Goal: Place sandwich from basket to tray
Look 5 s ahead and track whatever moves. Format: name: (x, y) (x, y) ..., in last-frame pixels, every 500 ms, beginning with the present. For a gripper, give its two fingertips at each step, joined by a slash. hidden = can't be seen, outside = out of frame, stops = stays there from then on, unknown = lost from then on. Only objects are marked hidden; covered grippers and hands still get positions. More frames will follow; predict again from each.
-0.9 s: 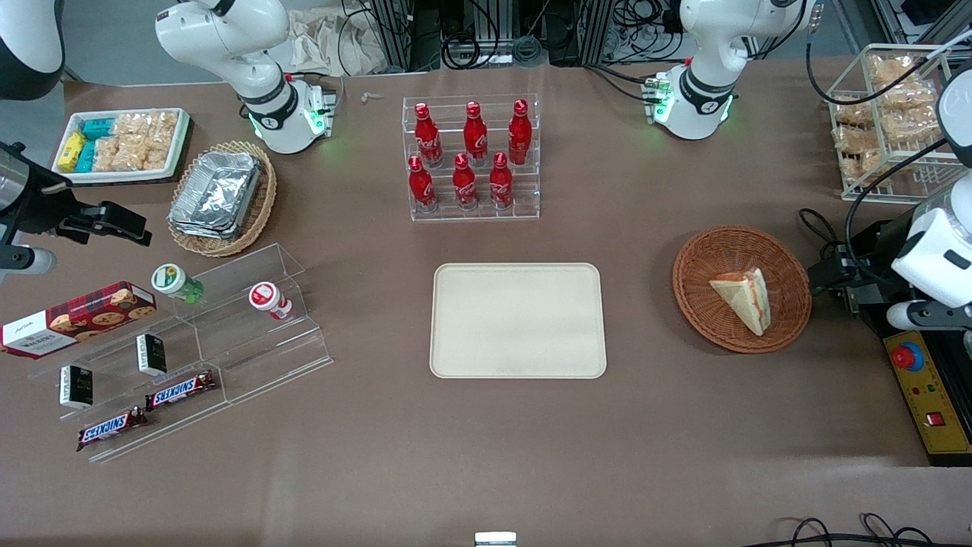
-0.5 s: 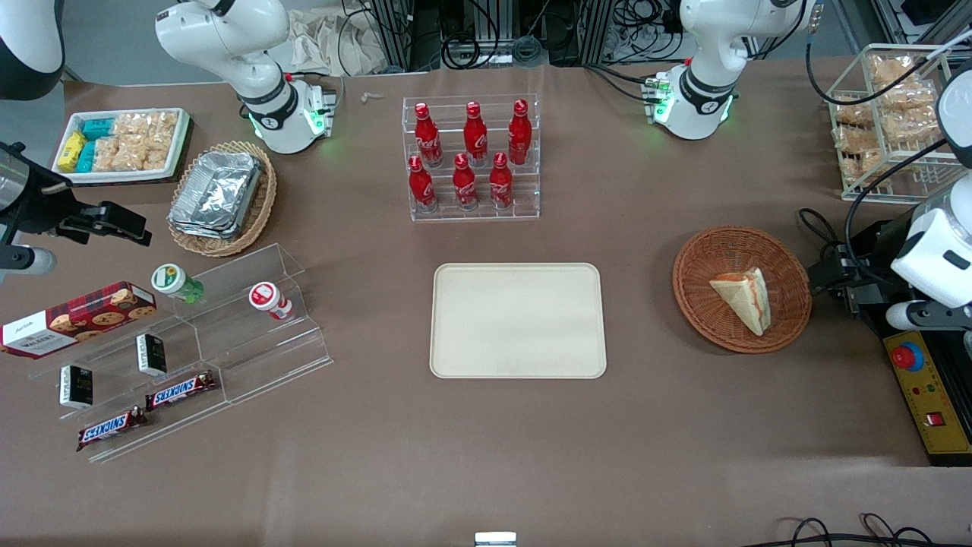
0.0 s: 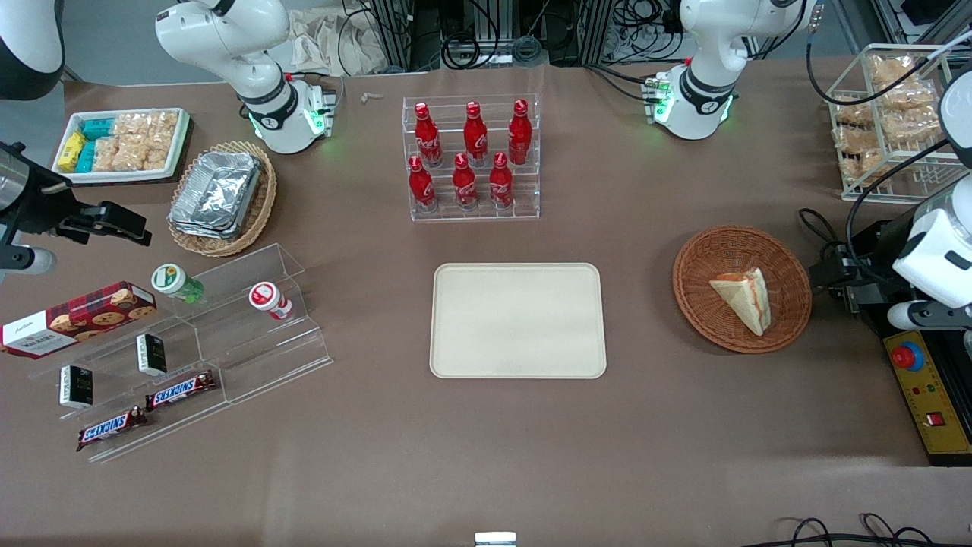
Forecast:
triangular sandwich: (744, 298) (744, 298) (744, 298) (744, 298) (744, 298) (744, 298) (744, 298) (757, 304) (737, 310) (688, 317) (633, 324)
gripper: (814, 291)/(877, 290) (799, 276)/(858, 274) (776, 271)/(828, 266) (741, 283)/(785, 276) (736, 284)/(777, 274) (731, 294)/(768, 279) (736, 291)/(754, 282) (748, 290)/(758, 286) (749, 298)/(761, 294) (685, 295)/(698, 293) (614, 305)/(627, 305)

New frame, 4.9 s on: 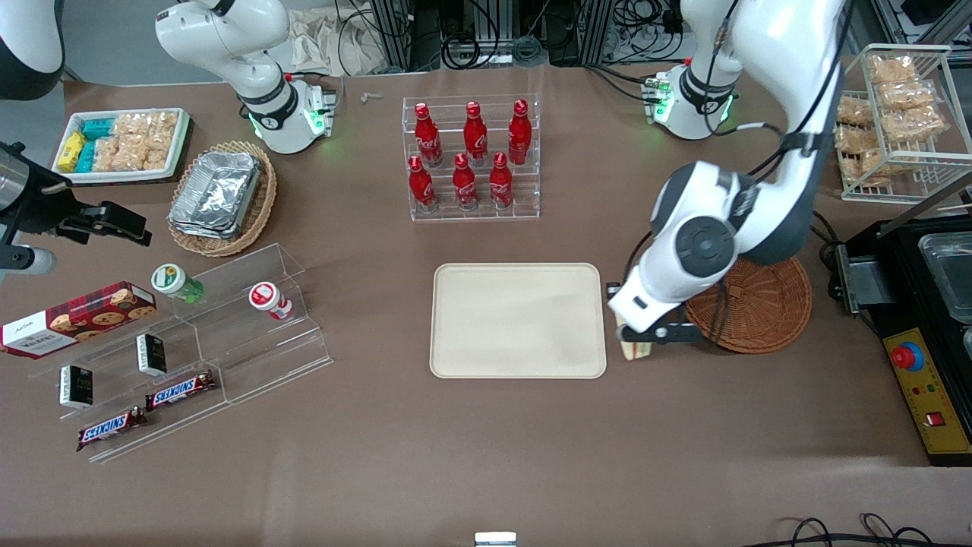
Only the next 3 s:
triangular sandwich: (633, 324) hidden hidden hidden (579, 337) stops
gripper: (627, 302)/(640, 302) (583, 317)/(596, 318) (572, 321)/(597, 322) (582, 330)/(626, 332) (695, 328)/(748, 336) (811, 325)/(876, 328) (831, 320)/(894, 316)

